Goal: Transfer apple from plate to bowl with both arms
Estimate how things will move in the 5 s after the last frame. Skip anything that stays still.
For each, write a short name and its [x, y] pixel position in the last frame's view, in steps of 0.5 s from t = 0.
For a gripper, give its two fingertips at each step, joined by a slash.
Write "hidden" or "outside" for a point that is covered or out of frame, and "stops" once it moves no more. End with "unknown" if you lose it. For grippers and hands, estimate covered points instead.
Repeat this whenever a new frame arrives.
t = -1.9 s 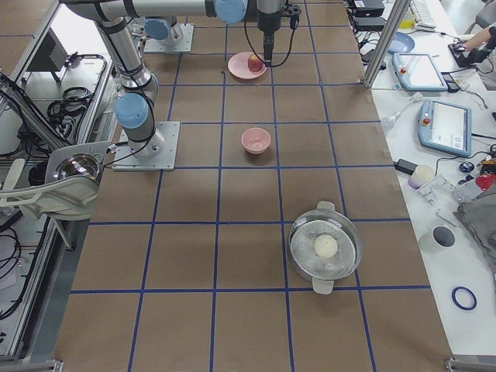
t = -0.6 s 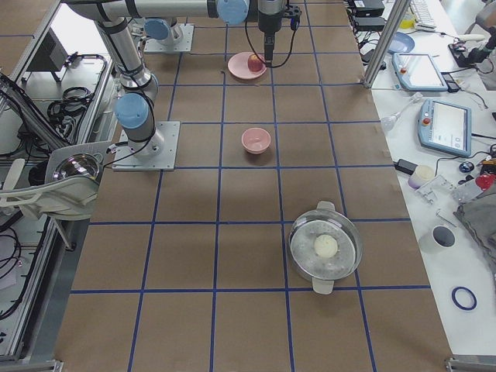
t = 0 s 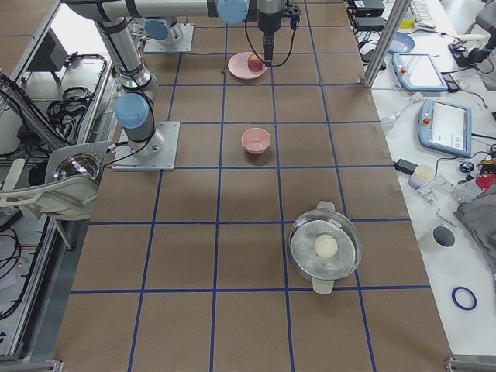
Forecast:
red apple: [255, 63] [255, 63] [255, 63] [255, 63] [255, 63] [255, 63] [255, 63] [255, 63] [258, 59] [261, 56] [264, 51]
small pink bowl: [256, 140] [256, 140] [256, 140] [256, 140] [256, 140] [256, 140] [256, 140] [256, 139] [261, 124] [264, 110] [260, 103]
robot's left gripper: outside outside outside outside [263, 20]/[266, 29] [257, 45]/[260, 55] [257, 55]/[259, 65] [259, 58]/[260, 68] [259, 60]/[259, 69] [265, 53]/[266, 61] [271, 43]/[273, 51]
robot's right gripper: [269, 51]/[268, 66] [269, 51]/[268, 66] [270, 52]/[269, 67] [276, 74]/[278, 91] [281, 112]/[283, 129] [264, 132]/[267, 149] [261, 143]/[265, 160] [260, 149]/[263, 160] [261, 146]/[261, 147] [268, 119]/[268, 120] [261, 104]/[261, 105]

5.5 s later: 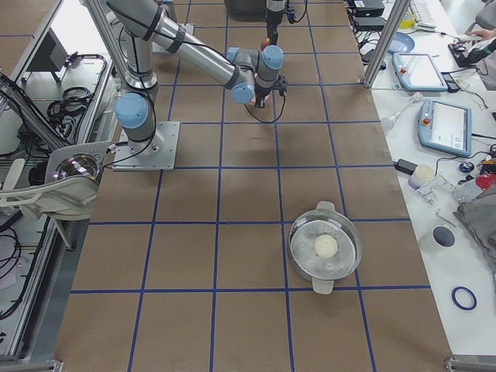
red apple: [268, 45] hidden hidden hidden [253, 90] [254, 93] stops
robot's left gripper: [271, 43]/[273, 52] [270, 45]/[274, 53] [262, 61]/[267, 70] [256, 78]/[262, 87] [254, 85]/[261, 93] [255, 88]/[262, 97] [259, 82]/[265, 92] [260, 57]/[261, 68] [250, 23]/[250, 33] outside outside
robot's right gripper: [257, 105]/[257, 106] [268, 94]/[267, 105] [285, 85]/[283, 102] [289, 84]/[289, 101] [289, 87]/[288, 105] [289, 86]/[287, 104] [288, 85]/[286, 102] [285, 76]/[284, 92] [274, 58]/[275, 73] [268, 50]/[269, 66] [267, 50]/[268, 65]

